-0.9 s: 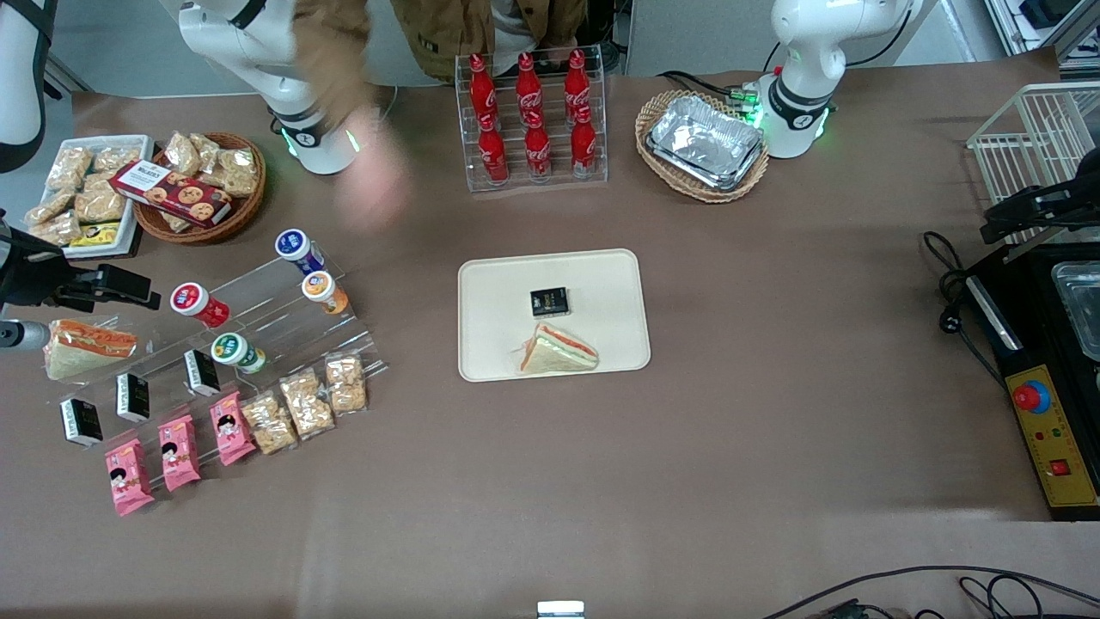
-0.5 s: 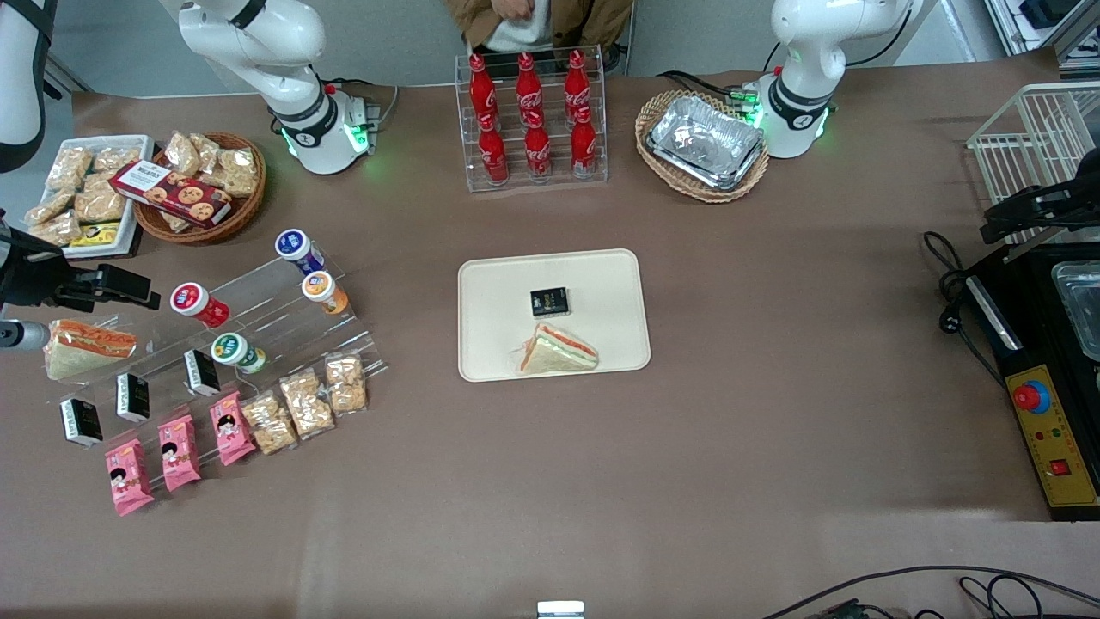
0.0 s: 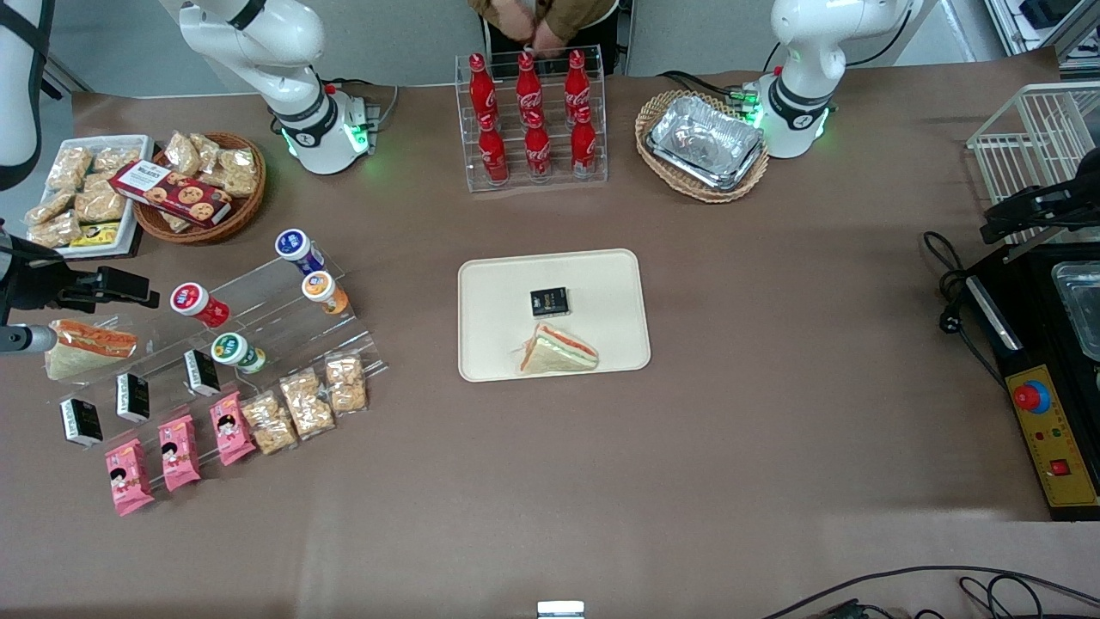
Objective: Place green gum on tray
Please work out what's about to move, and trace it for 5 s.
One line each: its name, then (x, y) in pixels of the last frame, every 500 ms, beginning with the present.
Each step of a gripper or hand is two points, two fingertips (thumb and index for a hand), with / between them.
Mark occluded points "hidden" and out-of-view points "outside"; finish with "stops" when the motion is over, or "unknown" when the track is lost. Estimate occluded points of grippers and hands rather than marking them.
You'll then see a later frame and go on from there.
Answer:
green gum bottle with white lid: (237, 352) (237, 352) (237, 352) (237, 352) (237, 353) (237, 356) (217, 347) (188, 318) (251, 294) (392, 279) hidden
human hand on the left: (531, 29)/(529, 43) (539, 23)/(538, 38) (545, 18)/(543, 33) (547, 13)/(545, 29) (547, 11)/(545, 26) (539, 13)/(536, 27) (531, 14)/(528, 27) (532, 12)/(529, 26) (541, 9)/(538, 23) (549, 7)/(544, 21) (538, 10)/(535, 22)
human hand on the right: (540, 34)/(533, 48) (534, 27)/(526, 41) (528, 22)/(520, 35) (527, 19)/(521, 31) (527, 18)/(519, 30) (520, 18)/(512, 30) (512, 20)/(503, 31) (513, 20)/(504, 30) (522, 17)/(514, 28) (528, 14)/(521, 25) (518, 15)/(510, 26)
gripper: (99, 306)/(156, 301) (118, 335)/(172, 321) (155, 346)/(207, 333) (186, 355)/(235, 341) (207, 363)/(254, 348) (220, 365)/(249, 356) (199, 363)/(229, 353) (144, 324)/(179, 314) (228, 287)/(265, 283) (373, 278)/(407, 276) (462, 289)/(490, 288)

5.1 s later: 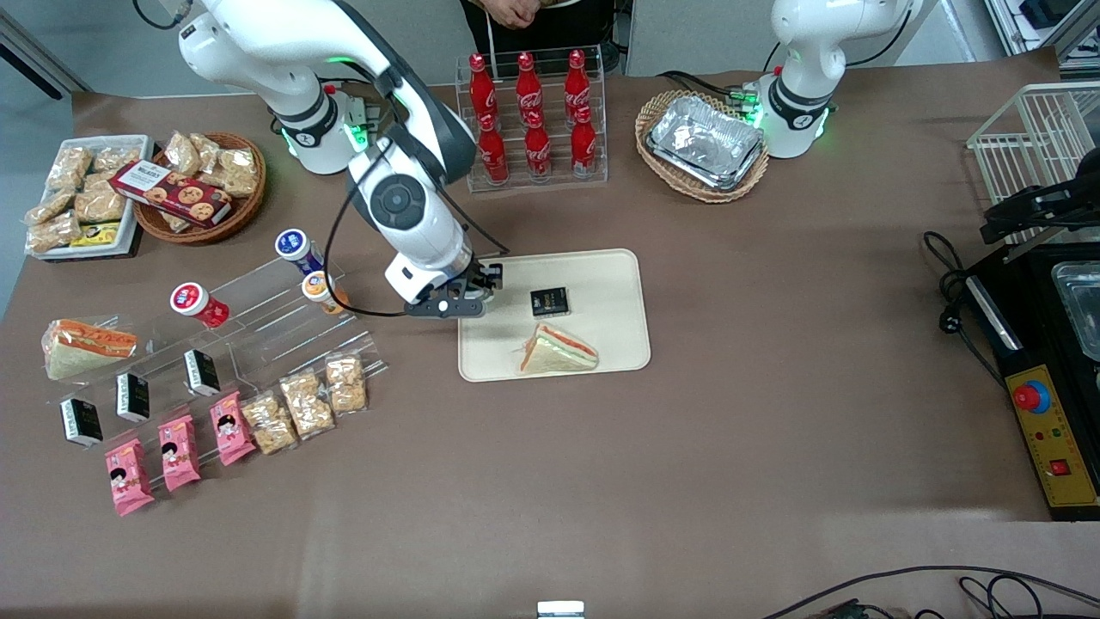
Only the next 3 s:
gripper: (464, 291)/(492, 291) (467, 300)/(494, 300) (478, 297)/(504, 297) (471, 297)/(510, 298) (418, 310)/(464, 312) (290, 299)/(341, 296) (168, 288)/(225, 283)

